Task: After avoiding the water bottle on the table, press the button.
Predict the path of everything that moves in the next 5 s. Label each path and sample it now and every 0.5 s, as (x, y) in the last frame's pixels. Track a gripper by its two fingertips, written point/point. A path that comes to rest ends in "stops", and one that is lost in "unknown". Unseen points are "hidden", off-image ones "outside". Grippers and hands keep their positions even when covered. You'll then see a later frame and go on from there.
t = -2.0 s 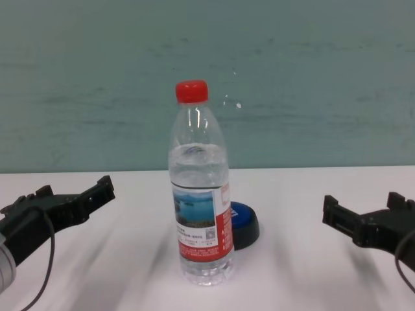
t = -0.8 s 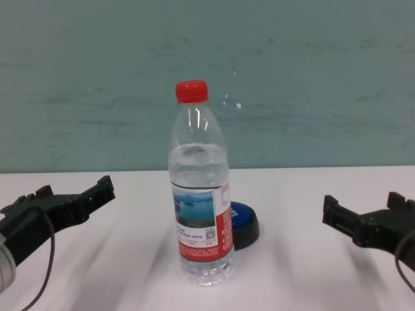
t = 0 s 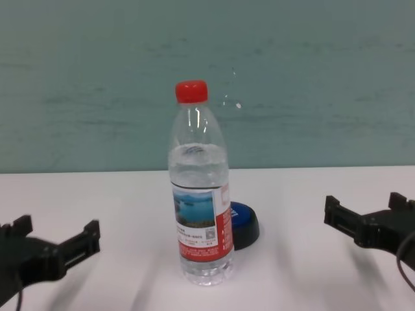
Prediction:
robot's left gripper: (16, 196)/(82, 216) (38, 198)/(102, 228) (88, 200)/(145, 237) (111, 196)/(166, 237) (112, 189)/(167, 230) (110, 188)/(165, 230) (83, 185)/(139, 233) (23, 165)/(79, 214) outside/(39, 188) (8, 135)/(54, 171) (49, 116)/(92, 148)

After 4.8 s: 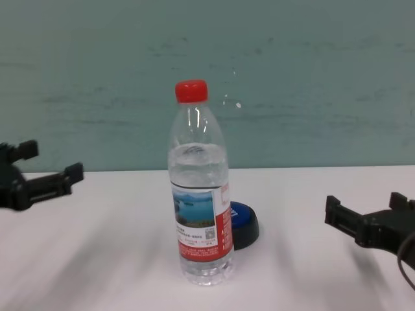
robot's left gripper: (33, 123)/(77, 157) (73, 116)/(114, 145) (110, 124)/(147, 152) (134, 130)/(170, 157) (141, 133)/(178, 160) (128, 133)/(165, 159) (79, 129)/(122, 154) (36, 125)/(87, 152) (53, 140)/(107, 172) (98, 166)/(152, 203) (101, 167)/(158, 206)

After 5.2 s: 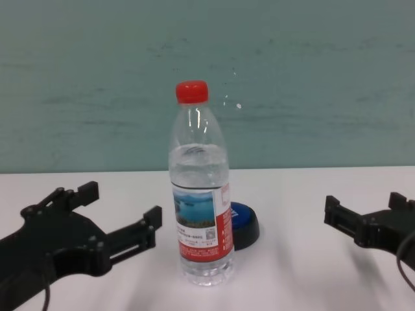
robot's left gripper: (94, 165)/(153, 203) (86, 170)/(146, 205) (79, 175)/(140, 209) (65, 183)/(126, 213) (63, 192)/(124, 221) stops
robot's right gripper: (327, 189)/(388, 188) (327, 189)/(388, 188) (327, 189)/(388, 188) (327, 189)/(388, 188) (327, 190)/(388, 188) (327, 190)/(388, 188) (327, 190)/(388, 188) (327, 190)/(388, 188) (327, 189)/(387, 188) (326, 188)/(386, 185) (320, 184)/(377, 178)

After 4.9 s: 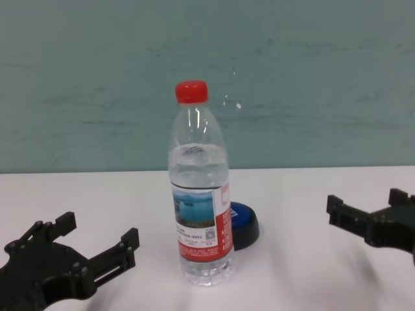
robot's right gripper: (323, 185)/(381, 180) (301, 180)/(355, 169) (268, 191)/(320, 175) (256, 205)/(309, 185) (272, 214)/(332, 191) (303, 229)/(365, 209) (317, 238)/(379, 219) (324, 240)/(387, 215) (330, 226)/(392, 197) (330, 210)/(390, 182) (333, 202)/(391, 176)

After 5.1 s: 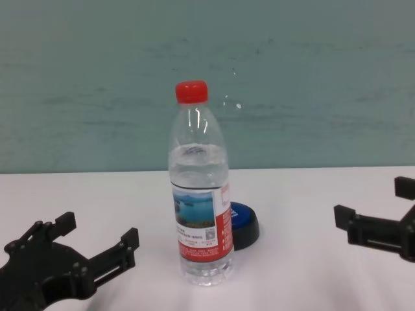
robot's right gripper: (333, 201)/(391, 176) (333, 201)/(391, 176) (332, 194)/(389, 169) (327, 171)/(381, 146) (319, 142)/(369, 120) (308, 134)/(354, 113) (292, 140)/(335, 120) (278, 138)/(319, 119) (269, 141)/(308, 123) (254, 148)/(291, 129) (235, 149)/(270, 131)

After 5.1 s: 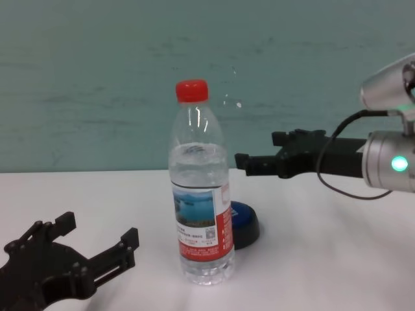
robot's right gripper: (232, 150)/(267, 131) (230, 153)/(265, 134) (240, 156)/(273, 137) (235, 158)/(267, 140) (231, 169)/(263, 151) (232, 177)/(264, 159) (230, 184)/(261, 166) (227, 194)/(258, 176) (226, 192)/(257, 175) (230, 166)/(262, 147) (238, 147)/(273, 129)

